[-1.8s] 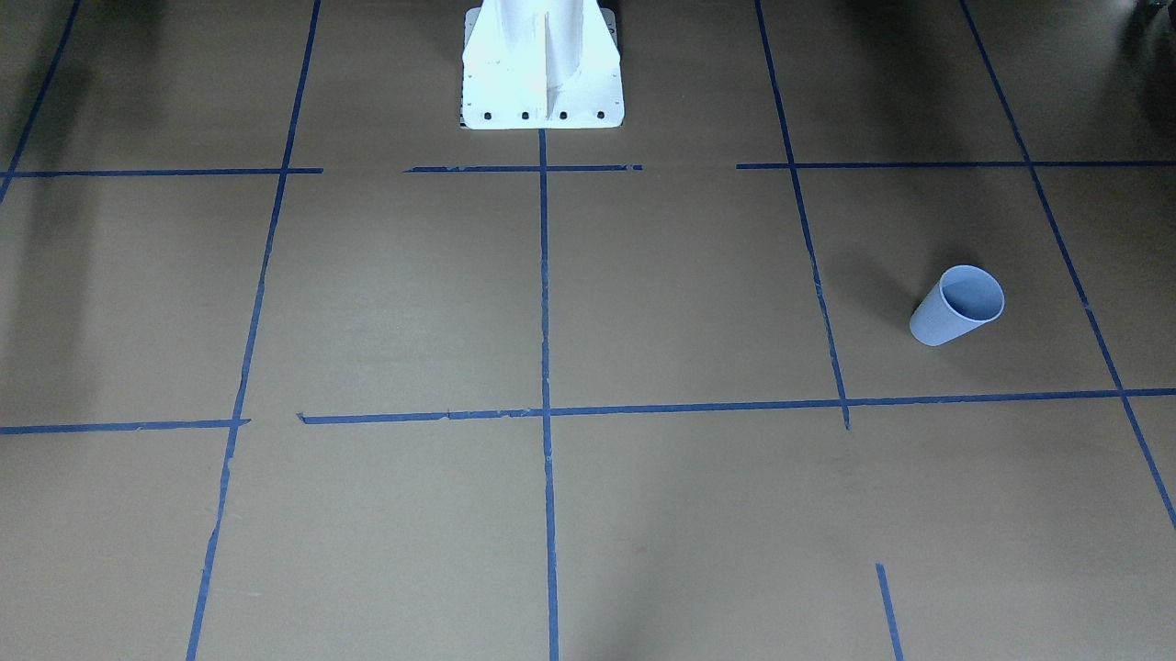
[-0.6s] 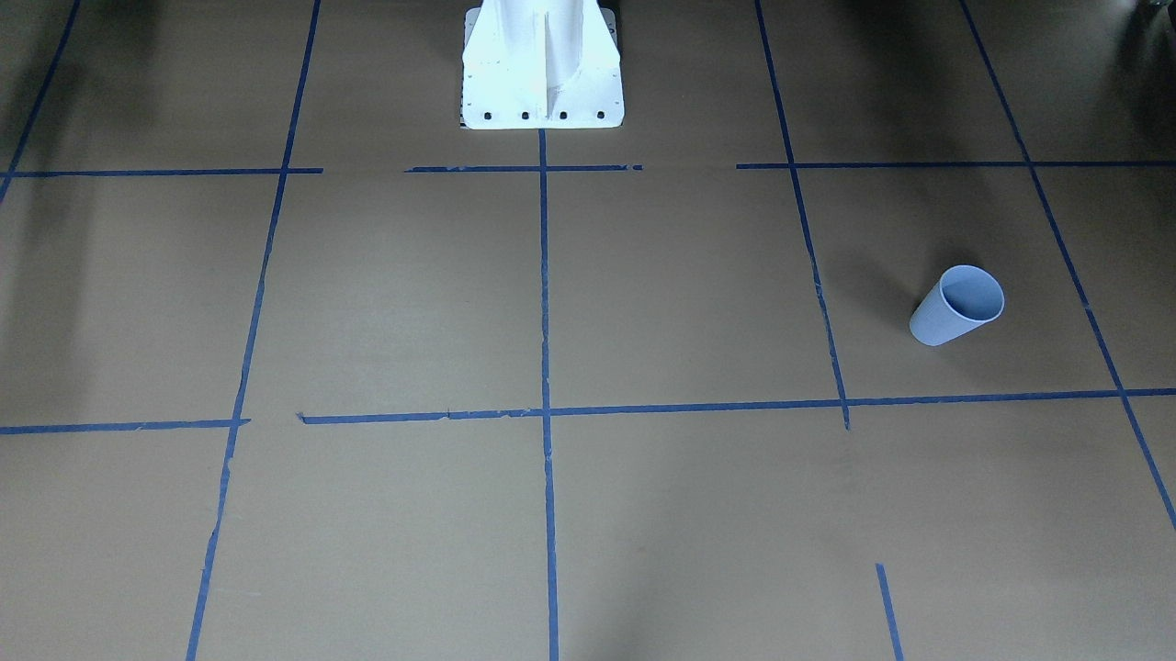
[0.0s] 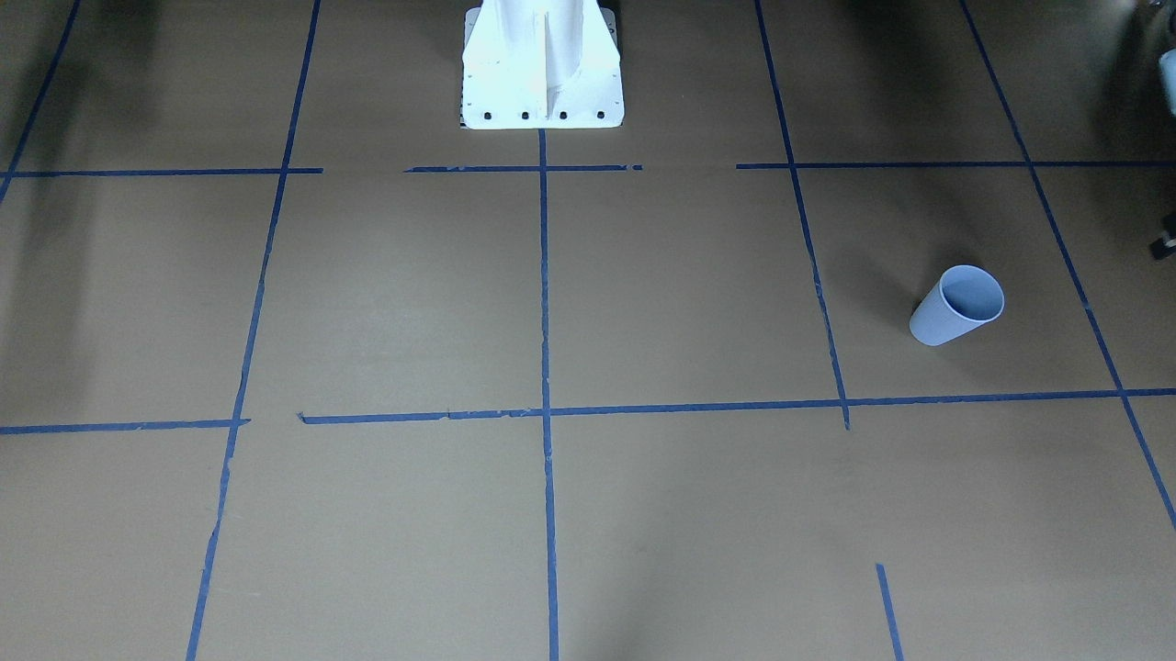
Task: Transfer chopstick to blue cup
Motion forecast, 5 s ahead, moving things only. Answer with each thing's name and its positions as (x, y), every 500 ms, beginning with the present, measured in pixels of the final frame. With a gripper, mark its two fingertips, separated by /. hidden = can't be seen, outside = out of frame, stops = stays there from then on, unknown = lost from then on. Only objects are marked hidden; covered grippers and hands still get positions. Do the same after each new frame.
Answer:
blue cup: (957, 305) (957, 305) (957, 305) (901, 304) (785, 304) (668, 303) (588, 307) (560, 316) (536, 323) stops
robot's left gripper: outside/(1151, 257) (1091, 294)/(1032, 297) (1028, 299)/(970, 302) (1006, 303)/(965, 305) (952, 309)/(949, 309) (734, 303)/(731, 303) (588, 303)/(584, 304) (564, 312)/(560, 312) (568, 312)/(565, 313) (585, 311)/(561, 315) (644, 285)/(580, 294)

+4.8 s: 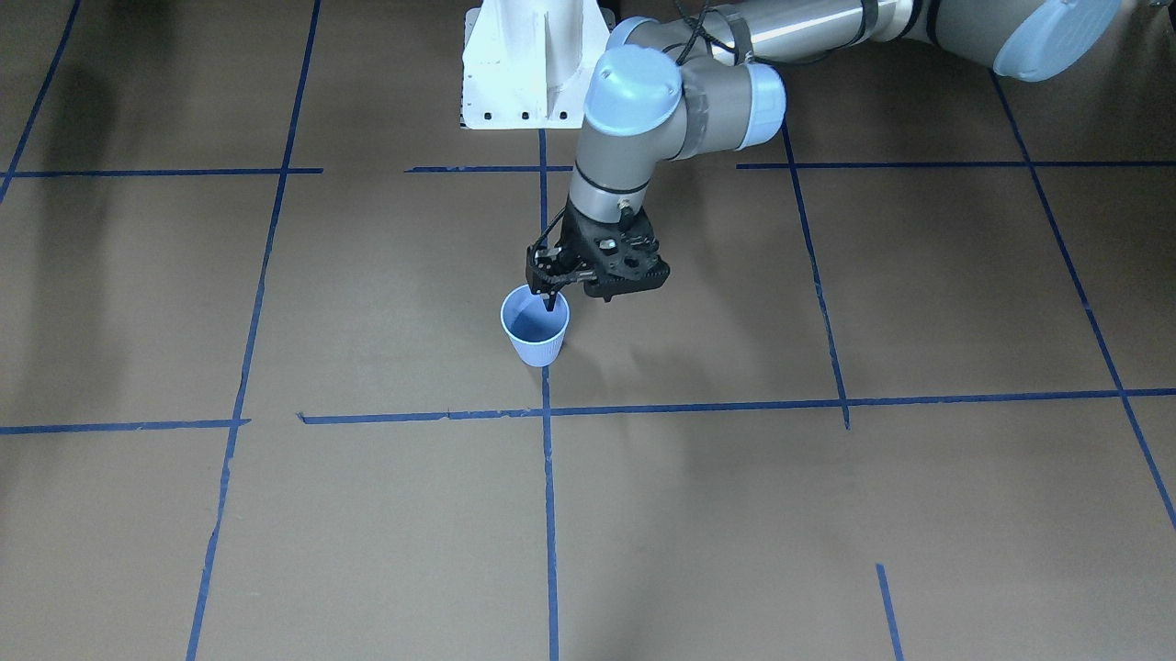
robot's left gripper: (601, 298)/(554, 306) (672, 285)/(607, 293) (681, 288)/(616, 296) (683, 288)/(618, 297) (683, 288)/(618, 297) (684, 289)/(619, 298) (684, 289)/(619, 298) (684, 289)/(619, 298) (684, 290)/(619, 298) (686, 290)/(621, 298) (695, 292)/(630, 300)

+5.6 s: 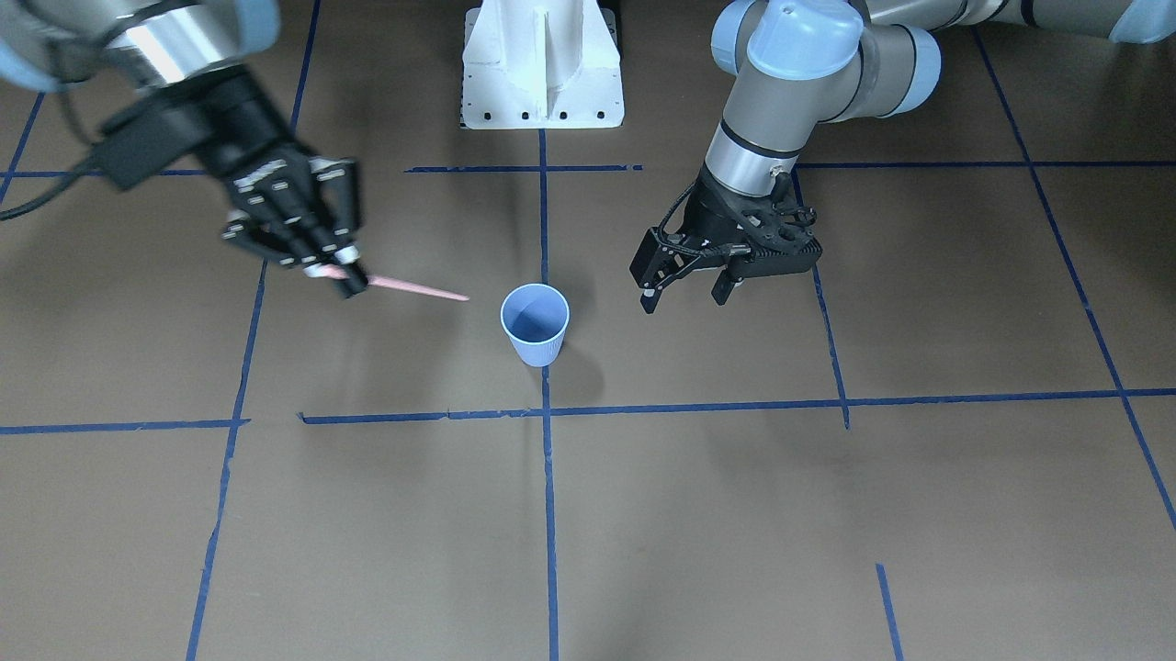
pink chopstick: (389, 283) (433, 291) (476, 300) (510, 309) (509, 322) (507, 332) stops
robot's left gripper: (713, 301)/(648, 309) (715, 302)/(649, 310) (715, 303)/(650, 310) (715, 303)/(650, 311) (761, 309)/(696, 316) (921, 308)/(853, 311) (1149, 296)/(1070, 291) outside outside outside outside
robot's right gripper: (365, 286)/(357, 290) (480, 254)/(472, 258) (486, 267)/(477, 270) (508, 270)/(482, 277) (507, 236)/(426, 259) (340, 283)/(254, 302) (18, 316)/outside outside outside outside outside

